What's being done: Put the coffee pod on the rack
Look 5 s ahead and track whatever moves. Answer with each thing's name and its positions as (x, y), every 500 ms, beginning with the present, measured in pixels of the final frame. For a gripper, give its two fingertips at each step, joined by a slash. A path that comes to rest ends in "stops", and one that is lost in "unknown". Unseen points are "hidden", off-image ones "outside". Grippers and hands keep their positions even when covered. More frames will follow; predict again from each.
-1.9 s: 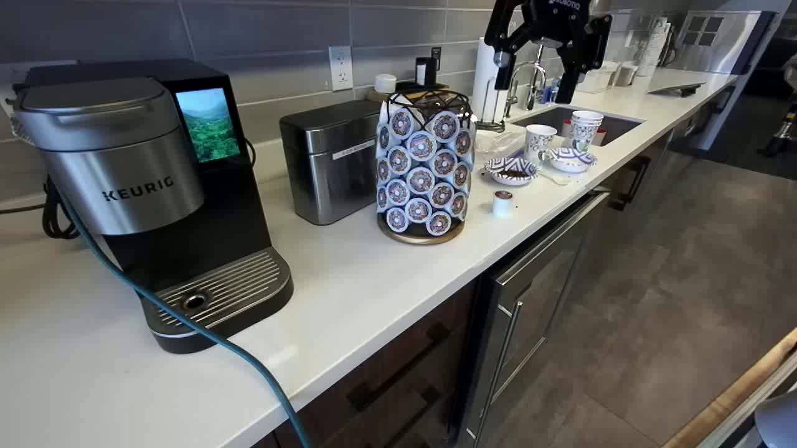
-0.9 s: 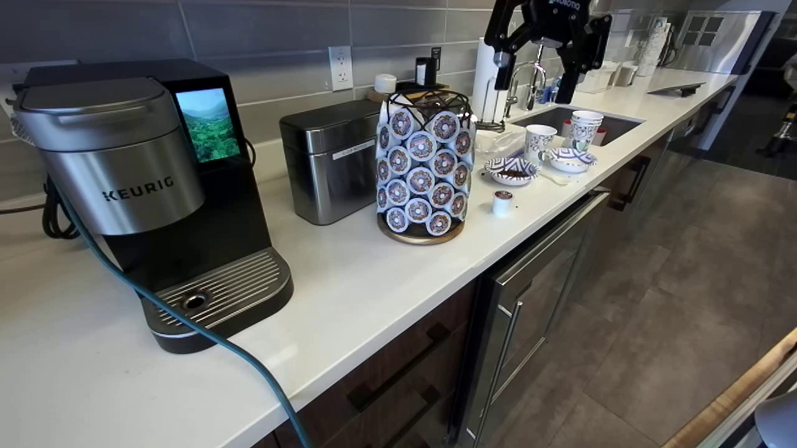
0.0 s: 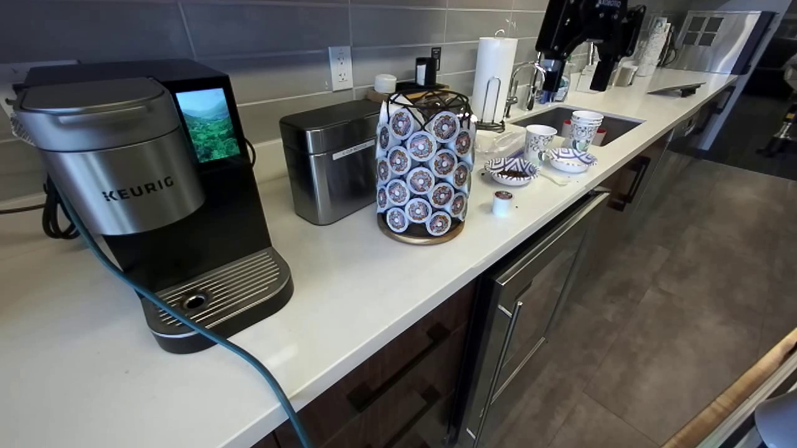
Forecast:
gripper: (596, 90)/(553, 92) (590, 91)/(554, 94) (590, 92)/(554, 95) (589, 108)/(564, 112) (582, 133)/(568, 141) (582, 136)/(569, 145) (573, 146)/(561, 156) (555, 166)/(545, 178) (542, 175)/(531, 189) (529, 181)/(517, 195) (522, 186)/(509, 198)

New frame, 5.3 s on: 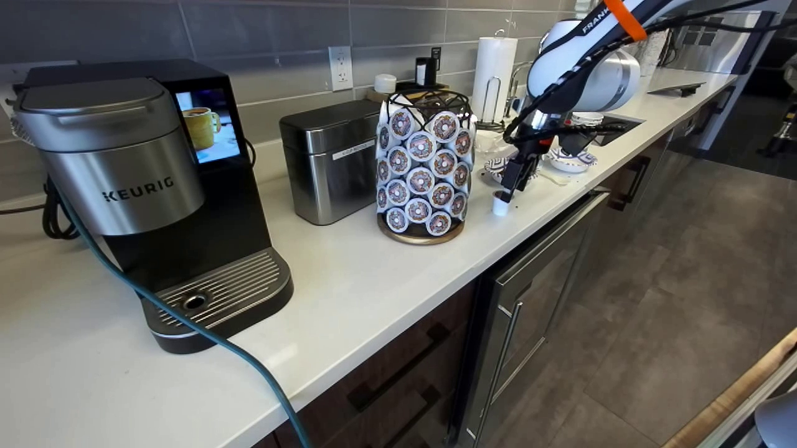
white coffee pod: (502, 203) (502, 203) (502, 203) (502, 203) (501, 203) (502, 187) (503, 168) (523, 136) (531, 119) (532, 117) (528, 104)
gripper: (518, 189)/(506, 200) (514, 192)/(501, 203) (512, 194)/(500, 204) (511, 193)/(499, 203) (507, 195)/(499, 202) (508, 193)/(499, 200) (510, 165)/(500, 166) (532, 135)/(522, 127) (540, 120)/(534, 106) (540, 121)/(534, 107) (535, 109)/(531, 91)

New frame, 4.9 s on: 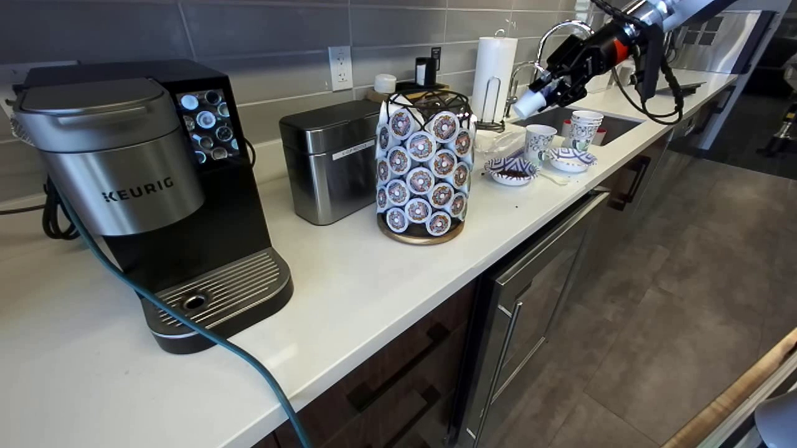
white coffee pod: (529, 105) (518, 103) (505, 103) (492, 103) (482, 102) (477, 101) (474, 103) (473, 105) (469, 106) (465, 107) (462, 107)
gripper: (536, 110)/(532, 93) (524, 111)/(521, 91) (511, 111)/(509, 89) (497, 115)/(496, 92) (487, 114)/(486, 90) (481, 115)/(479, 91) (476, 118)/(474, 94) (474, 119)/(472, 94) (471, 122)/(468, 97) (467, 123)/(464, 98) (464, 123)/(460, 98)

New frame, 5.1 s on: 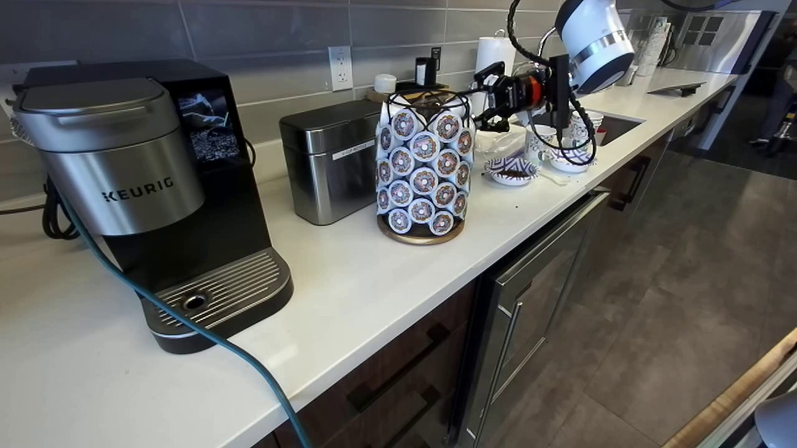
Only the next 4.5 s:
gripper: (463, 123)/(460, 99) (463, 124)/(459, 99) (463, 124)/(459, 99) (462, 124)/(459, 99) (463, 124)/(459, 98) (465, 132)/(458, 88) (467, 129)/(460, 84) (499, 124)/(488, 83) (547, 115)/(531, 86) (557, 99)/(541, 81)

